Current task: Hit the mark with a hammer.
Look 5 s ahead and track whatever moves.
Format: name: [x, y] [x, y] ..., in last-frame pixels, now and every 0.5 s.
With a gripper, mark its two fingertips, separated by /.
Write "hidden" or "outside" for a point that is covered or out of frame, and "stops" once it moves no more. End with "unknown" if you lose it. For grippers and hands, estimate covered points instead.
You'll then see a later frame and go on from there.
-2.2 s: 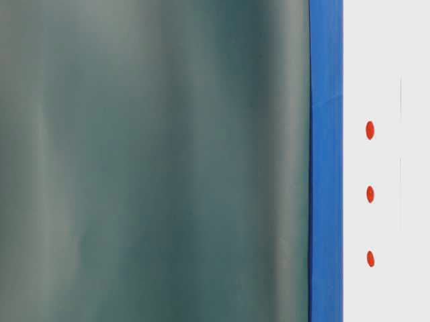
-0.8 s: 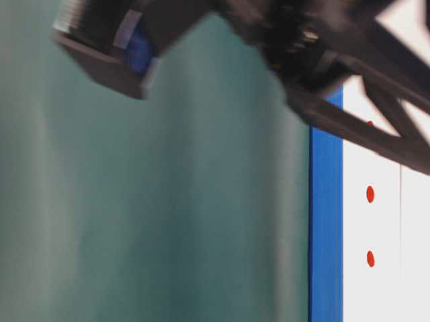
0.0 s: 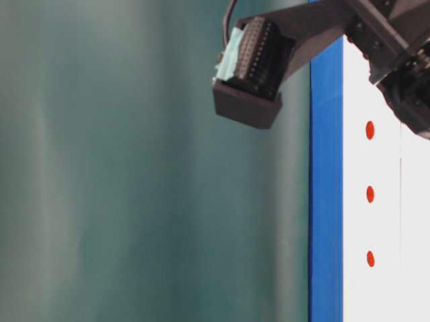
wooden mallet: hidden hidden [312, 235] [258, 227] [233, 225] [193, 228] [146, 231] [142, 231] [142, 231] [143, 231] [146, 231]
right gripper: outside outside [328, 154]/[316, 160] [270, 164]/[261, 169] [243, 172]/[235, 176] [207, 184]/[189, 185] [166, 198]/[135, 197] [160, 198]/[131, 197] [160, 198]/[131, 197] stops

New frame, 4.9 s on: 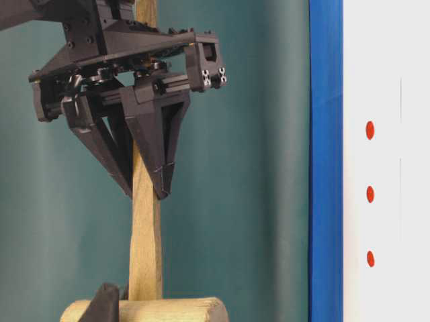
wooden mallet: [146, 231] [147, 231] [160, 231] [167, 231] [173, 229] [175, 229] [176, 229] [180, 229] [186, 228] [194, 210] [197, 198]
right gripper: [163, 197]/[134, 197] [164, 197]/[136, 198] [181, 191]/[131, 195] [163, 181]/[108, 184] [191, 165]/[155, 173] [214, 170]/[179, 173] [214, 172]/[195, 176] [214, 170]/[203, 175] [219, 168]/[208, 172] [225, 138]/[216, 143] [228, 127]/[217, 132]
left gripper: [111, 286]/[128, 287] [116, 276]/[132, 272] [126, 278]/[141, 270] [138, 280]/[147, 271] [153, 284]/[150, 272] [154, 290]/[150, 275] [155, 289]/[150, 275] [153, 293]/[149, 276] [149, 300]/[148, 279] outside outside

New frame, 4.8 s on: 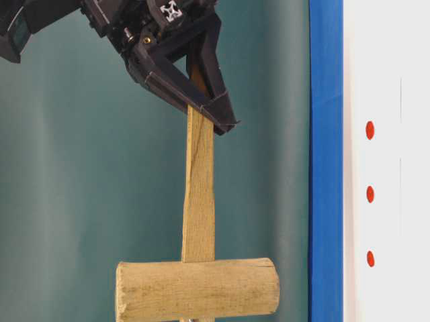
wooden mallet: [199, 203] [194, 191] [209, 188] [279, 186] [270, 168] [222, 142] [269, 126] [257, 106] [238, 82] [276, 67] [275, 65]
right gripper: [230, 127]/[220, 133] [223, 127]/[214, 131] [235, 126]/[226, 131] [311, 121]/[302, 125] [300, 104]/[291, 109] [250, 80]/[241, 85] [299, 61]/[290, 66] [289, 44]/[280, 49] [266, 19]/[257, 24] [301, 1]/[292, 4] [304, 0]/[295, 2]

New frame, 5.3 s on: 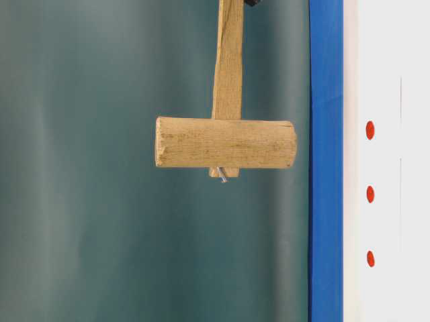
wooden mallet: [228, 64] [229, 122] [230, 180] [228, 204] [227, 204] [227, 204] [228, 204] [236, 205] [241, 205] [239, 207] [234, 209]
right gripper: [259, 0]/[251, 5] [260, 53]/[251, 58] [260, 106]/[251, 111] [259, 127]/[249, 133] [259, 127]/[249, 133] [258, 127]/[249, 133] [258, 127]/[249, 133] [258, 129]/[237, 134] [252, 132]/[230, 136] [258, 132]/[231, 136] [266, 131]/[234, 136]
left gripper: outside outside outside outside [228, 290]/[210, 285] [233, 261]/[213, 255] [233, 251]/[215, 248] [235, 252]/[219, 249] [237, 253]/[222, 249] [225, 253]/[227, 254] [210, 253]/[233, 261]

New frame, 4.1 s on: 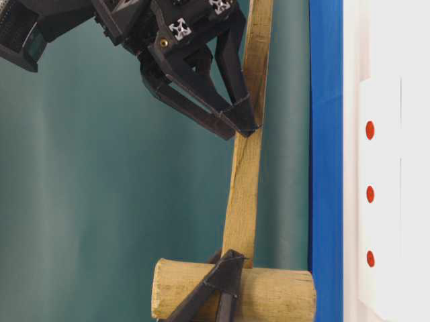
wooden mallet: [242, 205] [238, 207] [233, 209] [229, 211] [228, 213] [229, 215] [241, 206] [257, 194] [279, 184] [318, 202] [373, 225]
right gripper: [251, 133]/[229, 137] [260, 132]/[232, 136] [268, 131]/[235, 136] [277, 130]/[238, 135] [276, 134]/[259, 142] [279, 134]/[264, 141] [278, 119]/[264, 128] [278, 102]/[265, 110] [284, 80]/[272, 89] [324, 81]/[311, 90] [380, 82]/[365, 91]
left gripper: [237, 253]/[223, 249] [222, 253]/[229, 256] [206, 253]/[234, 263] [191, 253]/[240, 270] [189, 257]/[240, 273] [186, 259]/[242, 275] outside outside outside outside outside

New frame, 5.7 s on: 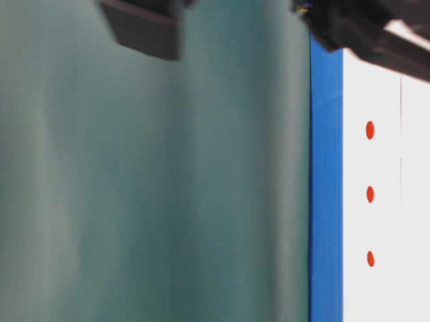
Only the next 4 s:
right gripper: outside outside outside outside outside [232, 72]/[213, 94] [163, 5]/[157, 33] outside outside

